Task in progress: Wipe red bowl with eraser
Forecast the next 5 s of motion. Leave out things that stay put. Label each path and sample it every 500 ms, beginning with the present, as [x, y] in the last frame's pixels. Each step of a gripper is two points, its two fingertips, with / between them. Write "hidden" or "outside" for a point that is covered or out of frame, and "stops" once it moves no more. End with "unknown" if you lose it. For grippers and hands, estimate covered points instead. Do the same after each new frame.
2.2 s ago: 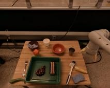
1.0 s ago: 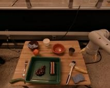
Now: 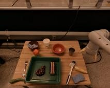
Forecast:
robot's right gripper: [93, 62]/[79, 55] [88, 64]/[75, 57] [74, 66]/[62, 61] [64, 68]/[53, 64] [64, 68]/[52, 65] [62, 67]/[50, 65] [57, 68]/[45, 67] [57, 71]/[45, 70] [56, 73]/[45, 72] [56, 73]/[44, 72] [56, 71]/[45, 72]

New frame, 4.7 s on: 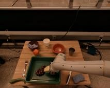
black eraser with red and white stripes: [52, 68] [52, 68] [53, 68] [53, 68] [53, 64] [54, 61] [55, 60] [59, 56] [61, 50] [60, 47] [59, 47]
robot's right gripper: [56, 72]/[44, 72] [57, 72]/[45, 72] [55, 72]/[50, 72] [53, 72]/[52, 72] [52, 69]/[52, 69] [54, 64]/[54, 64] [54, 64]/[53, 64] [57, 60]/[57, 60] [61, 54]/[60, 54] [59, 51]/[58, 51] [58, 49]/[57, 49]

